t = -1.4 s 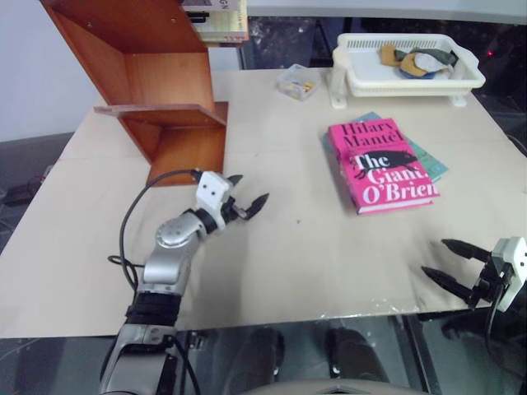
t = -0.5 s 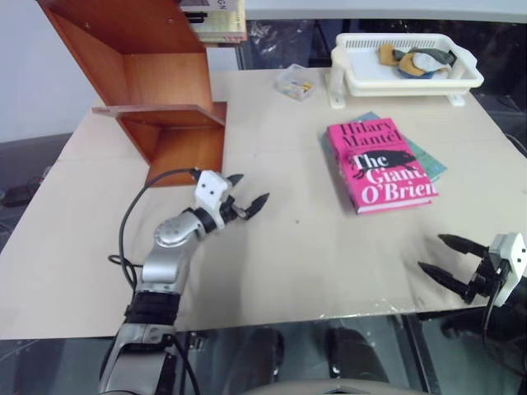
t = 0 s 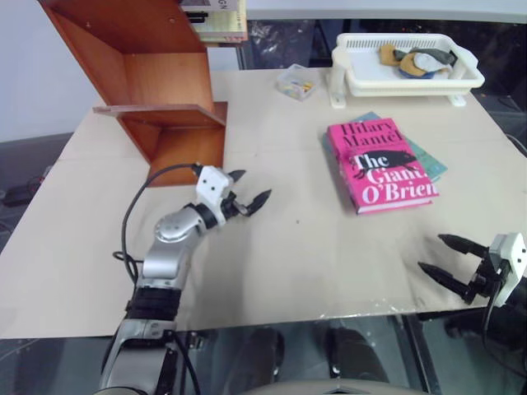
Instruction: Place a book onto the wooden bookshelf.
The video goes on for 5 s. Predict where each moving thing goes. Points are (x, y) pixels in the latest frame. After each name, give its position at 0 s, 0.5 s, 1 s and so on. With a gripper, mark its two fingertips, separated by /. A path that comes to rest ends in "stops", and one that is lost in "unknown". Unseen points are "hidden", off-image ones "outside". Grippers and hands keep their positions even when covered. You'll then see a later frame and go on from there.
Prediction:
left gripper: (246, 170)/(272, 189) (271, 168)/(295, 188) (295, 166)/(318, 187) (316, 167)/(338, 189) (329, 178)/(350, 203) (342, 188)/(361, 217) (351, 195)/(370, 226) (359, 200)/(378, 233) (354, 200)/(373, 233) (331, 190)/(350, 220) (321, 185)/(341, 213)
right gripper: (417, 263)/(437, 235) (421, 220)/(446, 195) (424, 177)/(454, 154) (411, 154)/(443, 135) (398, 149)/(427, 139) (385, 145)/(410, 144) (377, 141)/(401, 145) (373, 139)/(397, 143) (377, 138)/(401, 136) (389, 139)/(414, 121) (392, 172)/(418, 155)

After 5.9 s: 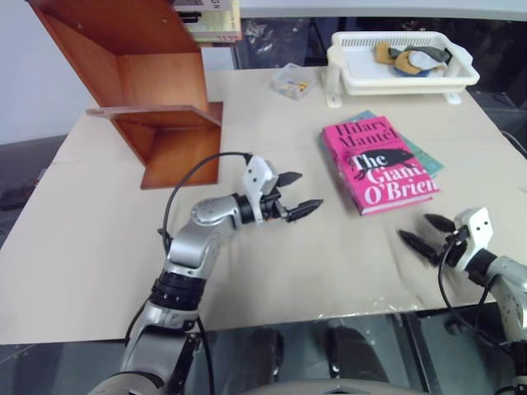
pink hardcover book: (375, 162) (375, 162) (375, 162) (374, 162) (360, 162) (339, 161) (323, 161) (321, 162) (318, 162) (316, 162) (313, 163)
teal book: (376, 153) (376, 153) (376, 153) (376, 153) (366, 155) (350, 158) (336, 159) (335, 159) (333, 159) (330, 159) (328, 160)
left gripper: (303, 174)/(324, 200) (302, 172)/(323, 197) (301, 171)/(322, 196) (300, 171)/(322, 195) (297, 171)/(320, 196) (294, 172)/(316, 198) (284, 174)/(305, 200) (270, 180)/(289, 206) (262, 185)/(280, 212) (256, 186)/(274, 214) (249, 186)/(270, 213)
right gripper: (399, 230)/(424, 216) (433, 180)/(464, 177) (441, 143)/(465, 154) (429, 142)/(444, 161) (411, 153)/(424, 175) (392, 164)/(403, 185) (377, 162)/(388, 182) (377, 141)/(390, 160) (371, 122)/(385, 146) (355, 119)/(368, 144) (346, 120)/(359, 138)

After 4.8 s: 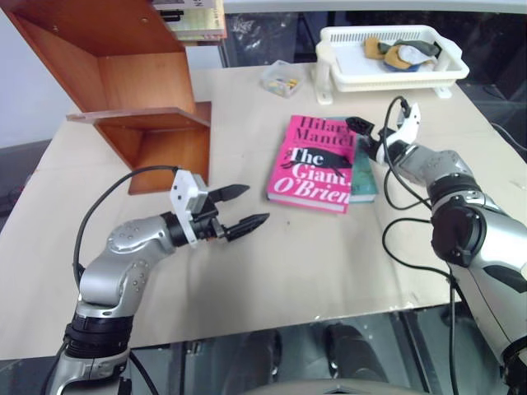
pink hardcover book: (315, 162) (307, 165) (297, 170) (291, 172) (291, 172) (292, 172) (295, 171) (301, 172) (309, 173) (312, 175) (316, 177)
teal book: (329, 159) (322, 162) (313, 166) (308, 168) (309, 167) (310, 167) stops
left gripper: (250, 187)/(270, 214) (249, 186)/(270, 213) (249, 186)/(270, 213) (239, 182)/(259, 210) (223, 172)/(242, 199) (219, 170)/(237, 196) (220, 170)/(238, 196) (221, 171)/(239, 198) (221, 172)/(240, 199) (226, 171)/(243, 199) (230, 171)/(246, 199)
right gripper: (346, 120)/(357, 142) (341, 125)/(354, 143) (331, 135)/(347, 151) (331, 140)/(346, 154) (340, 171)/(355, 167) (333, 225)/(341, 190) (319, 234)/(318, 191) (327, 231)/(321, 193) (338, 228)/(326, 194) (341, 202)/(342, 170) (345, 176)/(358, 145)

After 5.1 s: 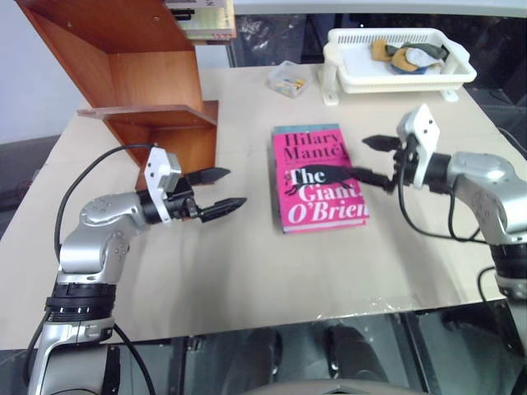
pink hardcover book: (316, 177) (314, 178) (301, 182) (296, 184) (297, 183) (297, 183) (294, 184) (290, 187) (288, 189) (283, 182) (280, 168)
left gripper: (231, 170)/(247, 199) (237, 176)/(252, 204) (236, 177)/(251, 206) (241, 184)/(257, 199) (251, 189)/(262, 186) (258, 190)/(264, 175) (262, 191)/(266, 170) (265, 193)/(268, 169) (269, 195)/(273, 173) (265, 191)/(268, 177) (261, 180)/(264, 165)
right gripper: (346, 171)/(361, 140) (326, 146)/(340, 147) (307, 149)/(324, 152) (314, 146)/(331, 146) (326, 154)/(343, 145) (319, 159)/(338, 147) (304, 163)/(324, 153) (294, 168)/(314, 158) (291, 169)/(311, 157) (294, 166)/(314, 156) (336, 180)/(349, 164)

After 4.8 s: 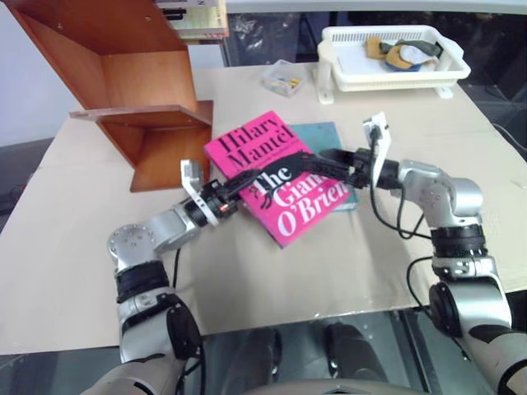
pink hardcover book: (279, 174) (282, 158) (300, 142) (303, 114) (290, 86) (252, 59) (236, 77) (214, 69) (171, 73) (163, 78) (155, 83)
left gripper: (258, 186)/(261, 171) (266, 171)/(269, 156) (288, 152)/(294, 144) (295, 107)/(306, 126) (288, 68)/(287, 99) (257, 44)/(250, 76) (240, 60)/(234, 91) (215, 52)/(212, 89) (175, 55)/(169, 92) (167, 60)/(163, 96) (159, 65)/(156, 100)
right gripper: (301, 162)/(319, 153) (389, 207)/(394, 181) (415, 215)/(417, 166) (415, 198)/(417, 152) (407, 189)/(409, 148) (404, 176)/(406, 137) (396, 171)/(397, 133) (392, 171)/(392, 133) stops

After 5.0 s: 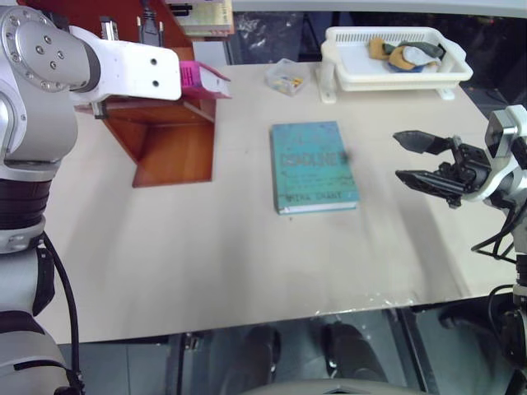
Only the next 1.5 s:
left gripper: (159, 65)/(156, 100) (155, 63)/(154, 105) (155, 57)/(152, 107) (168, 67)/(183, 129)

